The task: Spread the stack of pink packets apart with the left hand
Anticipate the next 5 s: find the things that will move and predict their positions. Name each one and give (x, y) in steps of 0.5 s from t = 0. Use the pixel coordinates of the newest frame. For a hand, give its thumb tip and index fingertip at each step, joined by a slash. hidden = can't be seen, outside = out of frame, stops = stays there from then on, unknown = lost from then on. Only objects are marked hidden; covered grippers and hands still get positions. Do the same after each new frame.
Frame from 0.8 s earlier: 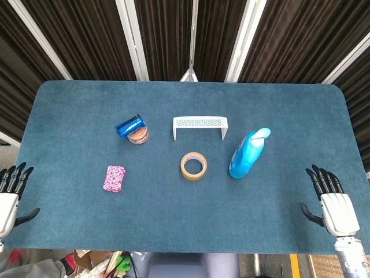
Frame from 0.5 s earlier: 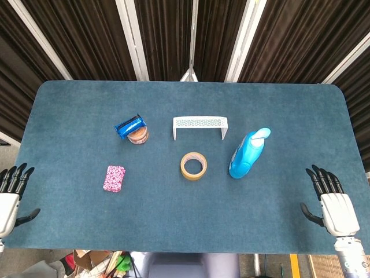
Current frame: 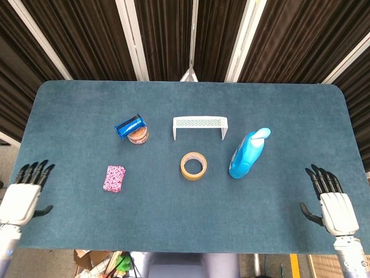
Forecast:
pink patterned packet: (114, 178) (114, 178) (114, 178) (118, 176) (125, 176) (137, 182) (136, 185) (138, 186) (136, 185) (132, 182) (113, 190)
pink patterned packet: (114, 179) (114, 179) (114, 179) (118, 177) (125, 177) (137, 183) (137, 186) stops
left robot hand: (52, 206)/(54, 165) (82, 195)/(90, 157) (100, 193)/(111, 159) (110, 191)/(122, 161) (117, 192)/(130, 161) (129, 197)/(143, 168) (128, 199)/(142, 171) (128, 201)/(141, 171) (128, 199)/(141, 170) (127, 196)/(140, 167) (103, 204)/(117, 174)

